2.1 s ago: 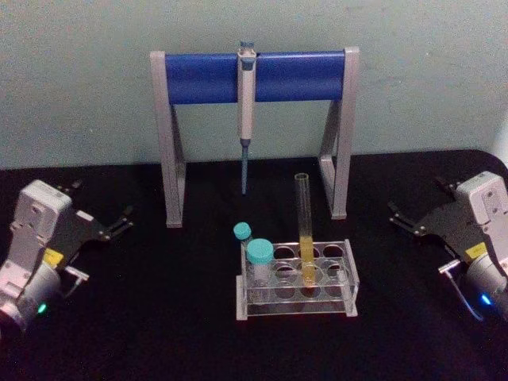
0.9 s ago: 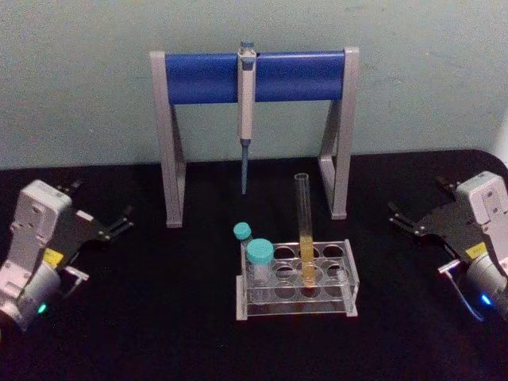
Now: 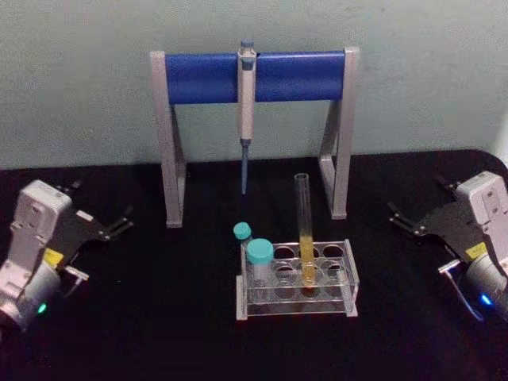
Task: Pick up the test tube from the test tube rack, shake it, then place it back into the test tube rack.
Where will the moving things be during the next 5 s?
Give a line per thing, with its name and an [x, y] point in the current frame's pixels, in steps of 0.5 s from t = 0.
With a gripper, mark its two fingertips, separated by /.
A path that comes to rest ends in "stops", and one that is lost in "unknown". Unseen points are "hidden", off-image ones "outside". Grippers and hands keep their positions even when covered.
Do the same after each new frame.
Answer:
robot's right gripper: [394, 203]/[439, 178] [394, 203]/[439, 178] [394, 203]/[439, 178] [394, 203]/[439, 178] [388, 208]/[433, 182] [359, 228]/[399, 200] [328, 233]/[363, 206] [301, 220]/[332, 194] [283, 220]/[313, 193] stops

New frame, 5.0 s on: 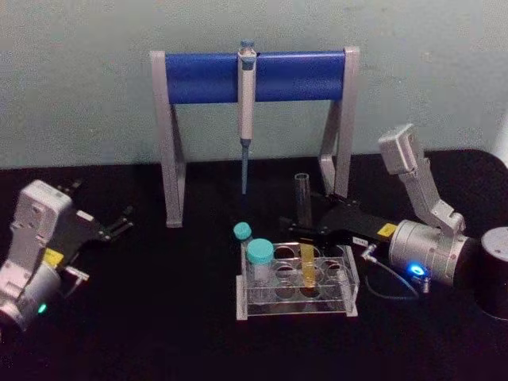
glass test tube with yellow liquid: [306, 235] [307, 235] [309, 233] [307, 230] [310, 217] [312, 187] [309, 182] [306, 177] [306, 183] [306, 189] [308, 190]
robot's right gripper: [284, 219]/[312, 195] [290, 213]/[305, 200] [295, 210]/[303, 203] [292, 209]/[300, 202] [297, 199]/[305, 192] [299, 169]/[308, 161] [294, 159]/[302, 151] [294, 158]/[303, 150] [321, 157]/[330, 150] [317, 182]/[326, 174] [291, 166]/[300, 158]

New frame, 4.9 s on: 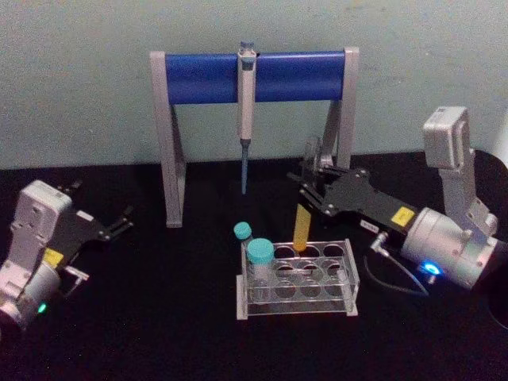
glass test tube with yellow liquid: [306, 194] [317, 173] [322, 166] [323, 165] [337, 168] [340, 193] [309, 187] [309, 170] [317, 168] [341, 176] [321, 198]
robot's right gripper: [293, 174]/[302, 166] [304, 146]/[313, 139] [309, 146]/[319, 139] [310, 146]/[319, 139] [324, 147]/[333, 140] [333, 174]/[342, 166] [292, 169]/[301, 161] [298, 150]/[307, 142] [305, 149]/[314, 142] [330, 158]/[339, 151] [307, 179]/[316, 171]

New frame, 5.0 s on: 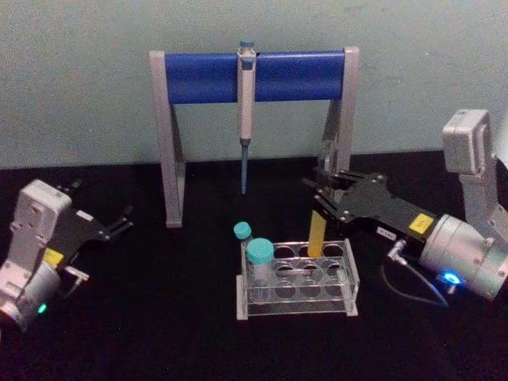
glass test tube with yellow liquid: [321, 198] [305, 175] [314, 171] [322, 170] [326, 177] [324, 195] [321, 201] [318, 206] [316, 216] [314, 226] [312, 234]
robot's right gripper: [307, 179]/[316, 171] [293, 154]/[302, 147] [306, 150]/[316, 143] [308, 149]/[318, 141] [315, 157]/[324, 150] [311, 176]/[320, 168] [308, 181]/[317, 174] [305, 186]/[314, 179] [303, 198]/[311, 191] [302, 207]/[310, 200] [300, 214]/[309, 207]

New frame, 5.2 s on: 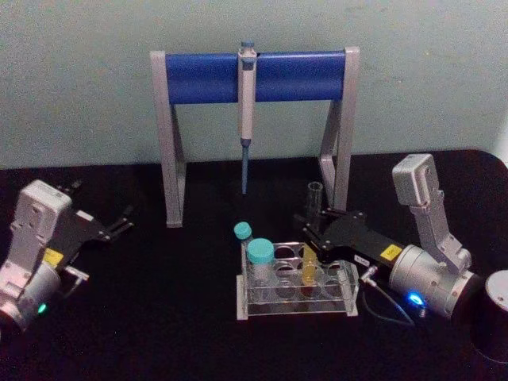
robot's right gripper: [299, 215]/[308, 208] [299, 216]/[308, 209] [295, 219]/[310, 206] [287, 225]/[318, 200] [286, 227]/[320, 199] [298, 239]/[333, 209] [347, 233]/[389, 205] [382, 232]/[431, 213] [374, 253]/[420, 238] stops

